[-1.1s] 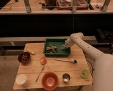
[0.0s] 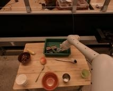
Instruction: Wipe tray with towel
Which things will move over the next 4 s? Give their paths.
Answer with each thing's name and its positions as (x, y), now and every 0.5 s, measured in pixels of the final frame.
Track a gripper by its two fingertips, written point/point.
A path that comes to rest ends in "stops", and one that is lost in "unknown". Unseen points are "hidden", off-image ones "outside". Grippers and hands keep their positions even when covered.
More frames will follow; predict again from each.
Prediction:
small grey towel: (59, 50) (61, 47) (62, 45) (59, 45) (59, 50) (62, 51) (60, 50) (59, 49) (58, 51)
robot's right gripper: (61, 49)/(61, 48) (66, 49)/(65, 48) (66, 43)/(66, 43) (62, 43)/(62, 43) (62, 49)/(61, 48) (64, 50)/(64, 49) (64, 45)/(64, 45) (61, 45)/(61, 44) (60, 50)/(60, 50)

